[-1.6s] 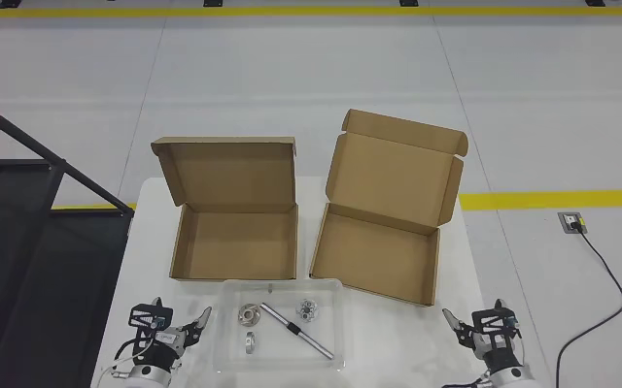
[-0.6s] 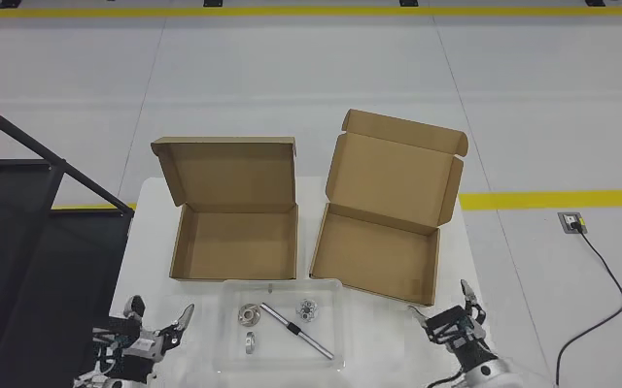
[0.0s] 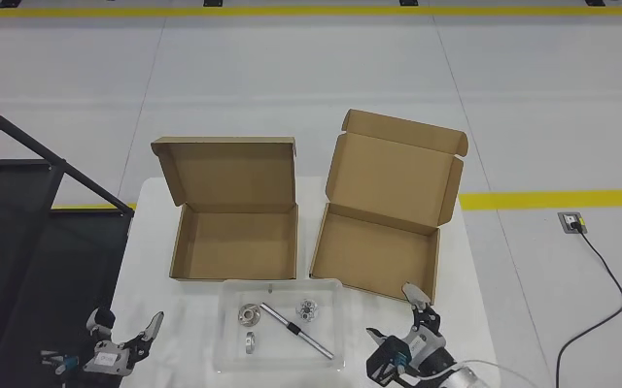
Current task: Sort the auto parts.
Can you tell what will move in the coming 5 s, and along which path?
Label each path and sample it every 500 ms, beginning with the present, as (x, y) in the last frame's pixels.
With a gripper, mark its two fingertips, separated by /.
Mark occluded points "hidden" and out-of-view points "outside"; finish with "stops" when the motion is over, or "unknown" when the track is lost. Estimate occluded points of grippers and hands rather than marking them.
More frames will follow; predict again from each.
silver perforated hub: (307, 310) hidden hidden hidden (307, 310) (307, 310) (307, 310) (310, 305) (322, 281) (334, 256) (345, 235)
robot's left gripper: (97, 310)/(164, 315) (101, 300)/(164, 304) (100, 304)/(163, 309) (104, 301)/(166, 307) (110, 301)/(173, 307) (116, 298)/(178, 305) (116, 301)/(180, 307) (120, 301)/(184, 308) (119, 300)/(183, 307) (108, 302)/(173, 306) (108, 302)/(173, 306)
robot's right gripper: (364, 334)/(408, 283) (324, 380)/(333, 309) (294, 378)/(287, 299) (287, 371)/(282, 297) (294, 358)/(295, 293) (301, 344)/(307, 289) (302, 330)/(307, 293) (296, 327)/(299, 300) (333, 267)/(345, 239) (335, 244)/(347, 223) (337, 241)/(349, 221)

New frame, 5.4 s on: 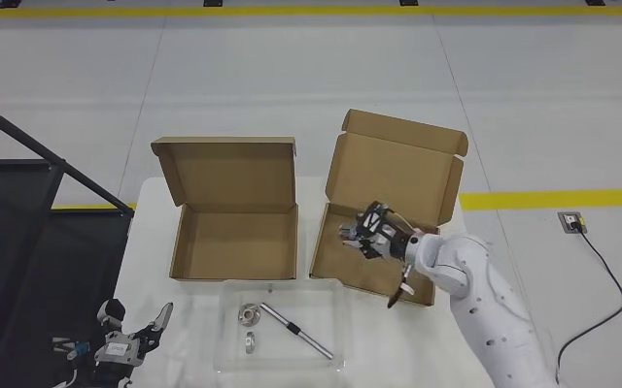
silver perforated hub: (347, 232) (350, 244) (353, 249) (354, 247) hidden hidden (355, 246) stops
metal shaft with black band: (296, 331) (296, 331) (296, 331) (296, 331) (296, 331) (296, 331) (296, 331) hidden hidden hidden (308, 293)
robot's right gripper: (343, 242)/(355, 222) (346, 252)/(357, 233) (347, 255)/(358, 237) (338, 261)/(360, 224) (303, 318)/(320, 255) (277, 346)/(292, 283) (282, 340)/(292, 310) (285, 341)/(294, 315) (291, 331)/(294, 324) (285, 320)/(287, 316) (294, 293)/(295, 287)

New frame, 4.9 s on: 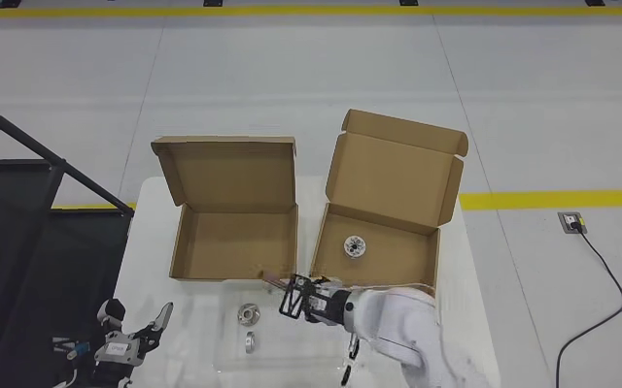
metal shaft with black band: (304, 296) (324, 282) (371, 249) (390, 230) (390, 239) (389, 255) (388, 257) stops
robot's right gripper: (291, 297)/(293, 292) (308, 275)/(310, 270) (356, 256)/(358, 250) (388, 232)/(389, 227) (383, 246)/(384, 243) (381, 253)/(383, 250) (380, 257)/(383, 255) (363, 246)/(388, 219) (317, 337)/(329, 268) (289, 351)/(299, 280) (266, 351)/(281, 286)

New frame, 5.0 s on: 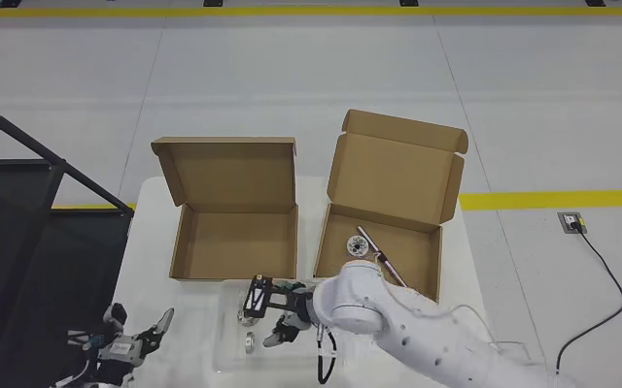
silver bearing ring: (250, 342) (250, 342) hidden hidden hidden hidden hidden (259, 318) (299, 304) (319, 280) (295, 264)
robot's left gripper: (112, 306)/(174, 311) (131, 307)/(190, 315) (132, 307)/(191, 315) (127, 307)/(187, 315) (126, 308)/(186, 315) (123, 310)/(183, 316) (122, 310)/(182, 314) (125, 307)/(186, 313) (133, 308)/(193, 315) (138, 307)/(198, 315) (132, 308)/(192, 314)
robot's right gripper: (266, 351)/(281, 286) (246, 356)/(267, 295) (219, 354)/(258, 303) (217, 350)/(261, 306) (223, 360)/(277, 328) (229, 351)/(272, 332) (248, 341)/(251, 340) (248, 320)/(249, 320) (294, 295)/(294, 295) (324, 277)/(325, 276) (254, 240)/(255, 239)

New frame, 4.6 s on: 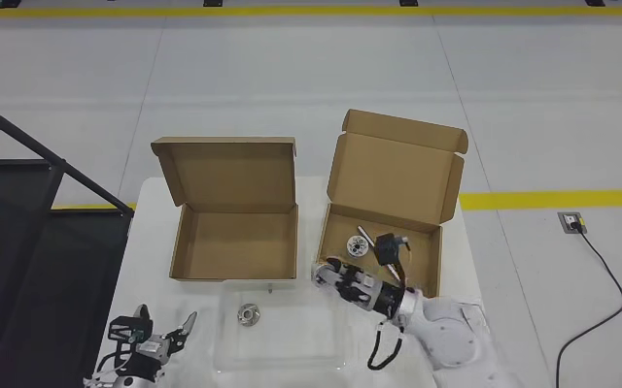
silver bearing ring: (322, 275) (289, 261) (256, 248) (232, 224) (242, 234) (256, 242) (256, 244) hidden hidden (256, 244) (256, 244)
robot's left gripper: (138, 307)/(198, 315) (129, 310)/(189, 315) (123, 308)/(185, 313) (112, 303)/(176, 305) (112, 307)/(177, 307) (115, 308)/(179, 308) (119, 309)/(183, 310) (118, 310)/(182, 312) (121, 309)/(185, 311) (126, 306)/(190, 310) (126, 306)/(190, 309)
robot's right gripper: (316, 270)/(316, 269) (241, 238)/(242, 238) (237, 238)/(237, 238) (232, 221)/(233, 221) (243, 231)/(243, 231) (257, 240)/(258, 240) (253, 240)/(261, 239) (230, 241)/(280, 238) (195, 268)/(245, 242) (218, 334)/(266, 282) (225, 355)/(261, 293)

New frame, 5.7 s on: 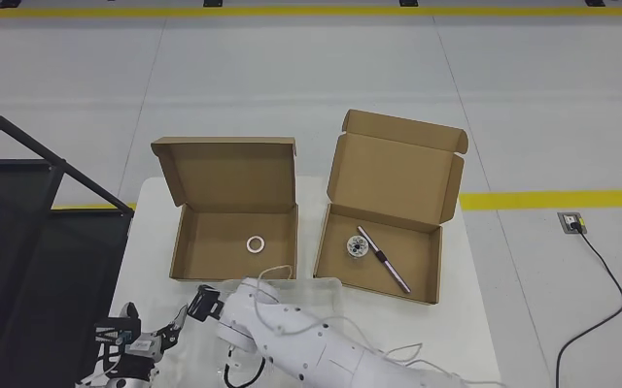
robot's left gripper: (125, 305)/(189, 308) (98, 312)/(163, 306) (96, 313)/(161, 306) (94, 313)/(159, 306) (95, 313)/(160, 306) (94, 314)/(159, 307) (91, 316)/(155, 307) (95, 312)/(160, 305) (100, 310)/(164, 303) (102, 309)/(166, 303) (104, 306)/(168, 301)
robot's right gripper: (234, 347)/(260, 294) (234, 339)/(254, 301) (236, 331)/(252, 305) (237, 327)/(252, 304) (239, 325)/(253, 305) (238, 329)/(254, 307) (247, 318)/(250, 313) (237, 317)/(240, 312) (240, 316)/(244, 310) (234, 296)/(238, 290) (237, 272)/(241, 268)

